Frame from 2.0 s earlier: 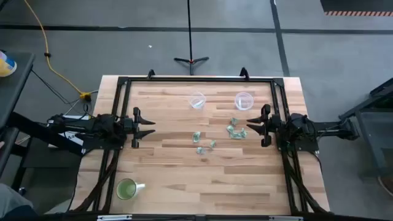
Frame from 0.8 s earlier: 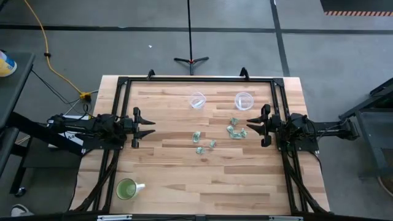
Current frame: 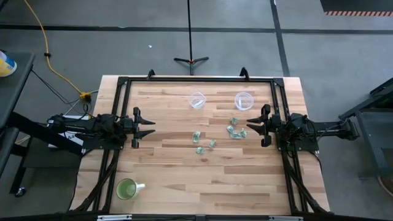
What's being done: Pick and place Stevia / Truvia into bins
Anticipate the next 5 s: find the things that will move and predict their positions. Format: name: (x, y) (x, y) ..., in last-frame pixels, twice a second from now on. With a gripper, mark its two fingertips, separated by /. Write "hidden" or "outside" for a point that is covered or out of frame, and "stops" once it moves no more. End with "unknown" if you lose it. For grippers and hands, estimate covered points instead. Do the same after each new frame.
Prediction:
robot's right gripper: (246, 125)/(247, 121) (246, 125)/(247, 121) (246, 125)/(247, 121) (246, 125)/(247, 121) (246, 125)/(247, 121) (246, 125)/(247, 121) (246, 124)/(247, 120) (247, 117)/(248, 114) (250, 114)/(252, 106) (235, 122)/(237, 112) (220, 126)/(222, 117)

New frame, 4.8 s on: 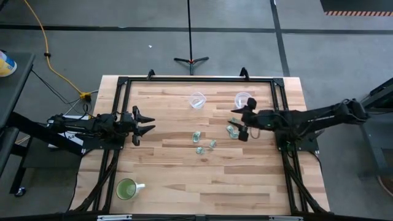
robot's right gripper: (228, 121)/(230, 112) (210, 134)/(211, 125) (210, 150)/(209, 141) (211, 150)/(210, 143) (211, 139)/(211, 138) (235, 103)/(235, 103) (241, 98)/(241, 98) (239, 101)/(242, 97) (232, 119)/(234, 114) stops

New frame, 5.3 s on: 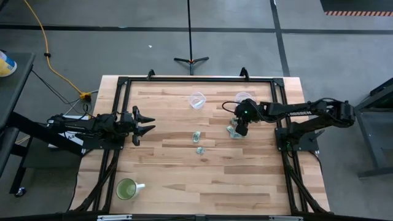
green sweetener packet: (234, 122) (233, 121) (231, 120) (230, 120) (230, 120) (230, 120) (229, 119) (231, 114) (232, 113) (232, 113) hidden
robot's right gripper: (235, 120)/(236, 116) (234, 120)/(236, 117) (229, 114)/(229, 114) (232, 116)/(233, 114) (229, 120)/(232, 113) (229, 119)/(230, 115) (228, 118)/(228, 118) (238, 100)/(238, 100) (245, 100)/(246, 98) (227, 112)/(229, 105) (230, 117)/(232, 111)

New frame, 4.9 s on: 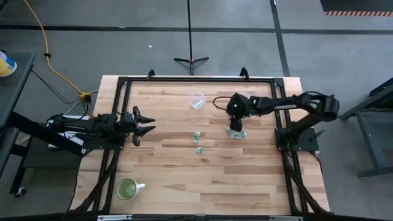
robot's right gripper: (229, 118)/(231, 112) (230, 117)/(232, 111) (215, 112)/(215, 111) (201, 99)/(201, 99) (195, 101)/(196, 98) (214, 127)/(214, 119) (226, 131)/(228, 125) (229, 133)/(232, 126) (229, 131)/(231, 126) (222, 122)/(222, 122) (231, 101)/(231, 101)

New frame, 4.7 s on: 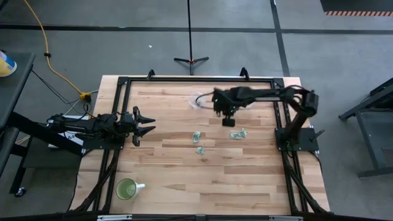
green sweetener packet: (236, 136) (236, 136) (236, 136) (236, 136) hidden hidden hidden hidden hidden (243, 101) (243, 101)
robot's right gripper: (225, 112)/(225, 111) (236, 98)/(236, 98) (239, 99)/(241, 95) (228, 129)/(228, 123) (233, 141)/(234, 134) (234, 139)/(235, 132) (234, 126)/(234, 125) (240, 100)/(240, 100) (240, 99)/(242, 96) (239, 128)/(240, 122) (246, 135)/(248, 128)

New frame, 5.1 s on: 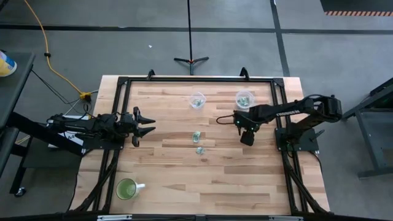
robot's right gripper: (246, 135)/(248, 129) (247, 133)/(247, 131) (207, 111)/(207, 111) (197, 99)/(197, 99) (195, 102)/(196, 96) (197, 136)/(195, 128) (199, 136)/(198, 129) (199, 136)/(198, 129) (199, 134)/(198, 131) (199, 134)/(199, 133) (196, 136)/(196, 129)

